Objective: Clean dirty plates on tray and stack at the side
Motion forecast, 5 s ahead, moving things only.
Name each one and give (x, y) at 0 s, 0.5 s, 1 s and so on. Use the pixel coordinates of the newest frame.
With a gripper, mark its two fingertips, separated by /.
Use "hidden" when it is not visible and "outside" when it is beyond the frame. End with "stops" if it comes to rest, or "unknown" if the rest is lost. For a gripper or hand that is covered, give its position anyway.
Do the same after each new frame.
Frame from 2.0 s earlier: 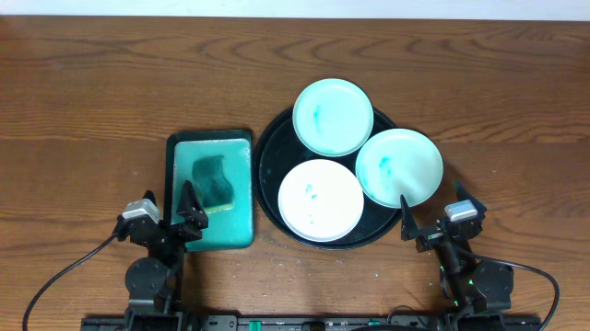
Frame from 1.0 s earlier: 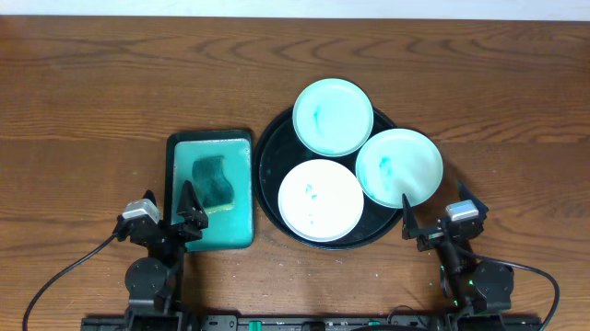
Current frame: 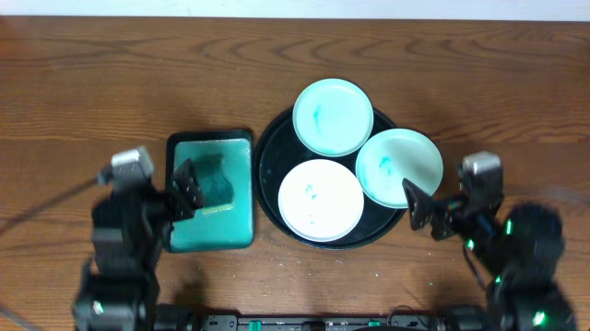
green and yellow sponge: (213, 184) (213, 184) (213, 184) (213, 184) (212, 185) (208, 186) (204, 185) (201, 180) (203, 174) (219, 174) (256, 183)
robot's left gripper: (144, 171)/(184, 163) (162, 167)/(203, 158) (165, 168)/(206, 160) (186, 172)/(214, 162) (207, 176)/(209, 175) (188, 174)/(213, 166) (205, 189)/(208, 188) (192, 163)/(195, 162) (191, 165)/(194, 164) (244, 163)/(247, 162) (325, 197)/(328, 197)
robot's right gripper: (406, 181)/(456, 166) (369, 171)/(403, 168) (356, 206)/(362, 206) (357, 195)/(357, 195) stops

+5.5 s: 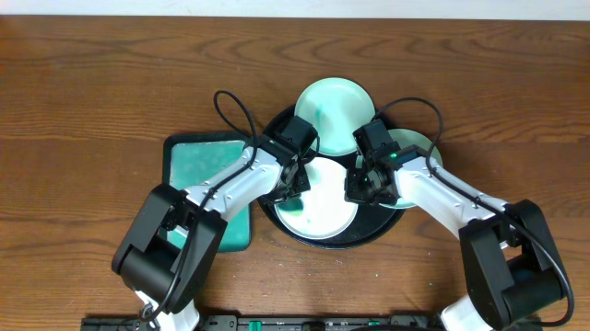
white plate: (316, 199) (316, 198) (316, 197) (315, 197) (317, 197) (316, 198) (316, 197) (316, 197) (295, 158) (252, 140) (230, 137)
green and yellow sponge: (292, 192) (316, 197) (312, 202) (315, 188) (326, 199) (297, 188) (271, 192) (213, 184) (211, 209) (214, 216) (214, 216)
robot's left gripper: (289, 188)/(292, 187) (333, 203)/(336, 202) (293, 202)/(296, 202) (312, 175)/(315, 174) (337, 203)/(340, 202) (296, 181)/(298, 181) (276, 193)/(278, 193) (194, 168)/(197, 167) (181, 185)/(204, 176) (150, 188)/(182, 177) (142, 198)/(183, 184)
robot's right gripper: (355, 194)/(355, 194) (356, 194)/(356, 194) (356, 194)/(356, 194) (355, 195)/(355, 195) (356, 194)/(356, 194) (356, 194)/(356, 194) (356, 194)/(356, 194) (355, 193)/(355, 193) (344, 144)/(344, 144) (259, 121)/(259, 121) (235, 130)/(235, 130)

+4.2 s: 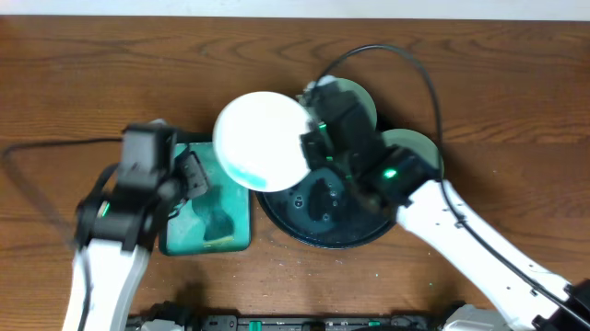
white plate: (264, 142) (242, 138) (219, 135) (214, 133) (216, 132) (216, 130) (224, 130) (302, 114) (424, 109) (501, 147) (490, 165)
robot's left gripper: (167, 175)/(196, 164) (144, 197)/(180, 185) stops
robot's right gripper: (303, 120)/(303, 120) (238, 125)/(238, 125) (237, 126)/(237, 126) (238, 124)/(238, 124) (239, 123)/(239, 123) (229, 121)/(229, 121) (232, 120)/(232, 120) (284, 112)/(284, 112) (493, 114)/(493, 114) (527, 188)/(527, 189) (466, 163)/(483, 177)

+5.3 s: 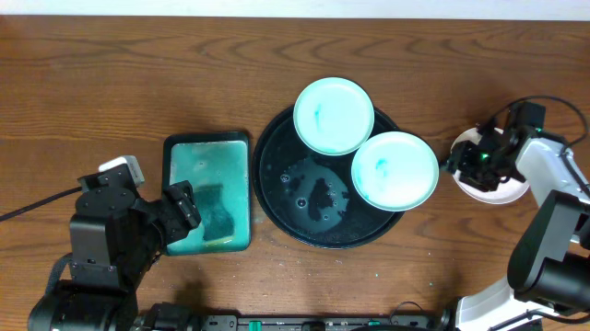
white plate: (490, 165) (481, 172) (472, 179) stops
mint green plate: (395, 171) (394, 173) (392, 175) (388, 177) (387, 177) (387, 177) (384, 179) (368, 183) (344, 192) (328, 198) (328, 198)
robot's left gripper: (142, 198)/(184, 184) (142, 198)/(184, 184) (142, 199)/(184, 184) (142, 200)/(184, 185) (154, 205)/(195, 191) (159, 201)/(199, 187) (161, 205)/(201, 191) (166, 204)/(205, 192) (160, 202)/(201, 192) (179, 196)/(207, 186) (204, 203)/(209, 201)
robot's right gripper: (440, 166)/(458, 177) (439, 167)/(459, 179) (433, 182)/(433, 182) (412, 171)/(412, 171) (367, 182)/(387, 181) (419, 181)/(435, 188) (423, 188)/(423, 188) (385, 178)/(385, 178) (362, 191)/(373, 190) (375, 168)/(383, 167) (377, 183)/(385, 183)

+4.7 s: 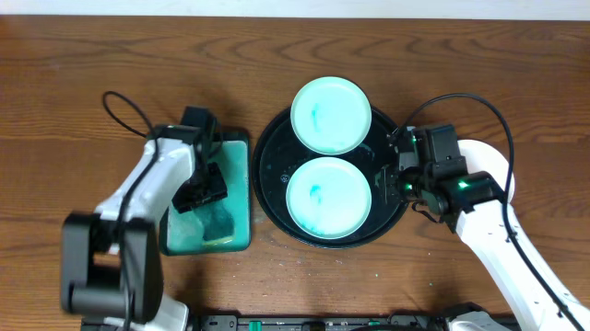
green and yellow sponge: (214, 216) (215, 211) (216, 197) (273, 183) (316, 186) (312, 188) (313, 190) (318, 191) (311, 201) (320, 206) (338, 205)
robot's left gripper: (190, 202)/(212, 194) (207, 201)/(209, 200) (199, 174)/(201, 173) (260, 157)/(262, 157) (333, 172)/(335, 172) (297, 178)/(299, 178) (285, 174)/(312, 176) (304, 178)/(329, 179) (313, 203)/(315, 203) (310, 188)/(312, 188) (352, 205)/(354, 205)
robot's right gripper: (377, 179)/(385, 178) (377, 187)/(386, 187) (368, 181)/(380, 181) (366, 193)/(366, 193) stops

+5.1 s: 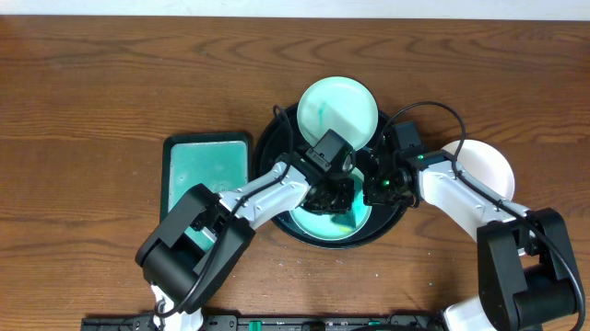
mint green plate: (330, 200) (327, 195) (325, 195) (329, 197) (317, 178) (245, 150) (211, 156) (207, 146) (209, 140) stops
green and yellow sponge: (342, 205) (312, 188) (287, 188) (196, 177) (193, 200) (192, 210) stops
robot's left gripper: (349, 208)/(351, 208) (310, 189)/(313, 188) (279, 187)/(281, 186) (184, 176)/(187, 175) (170, 190)/(197, 178) (139, 192)/(177, 174) (134, 197)/(173, 179) stops
robot's right gripper: (368, 197)/(368, 197) (367, 197)/(367, 197) (365, 197)/(365, 197) (369, 194)/(369, 194) (370, 187)/(370, 187) (285, 127)/(285, 127) (241, 132)/(241, 132) (235, 129)/(235, 129) (235, 125)/(235, 125) stops

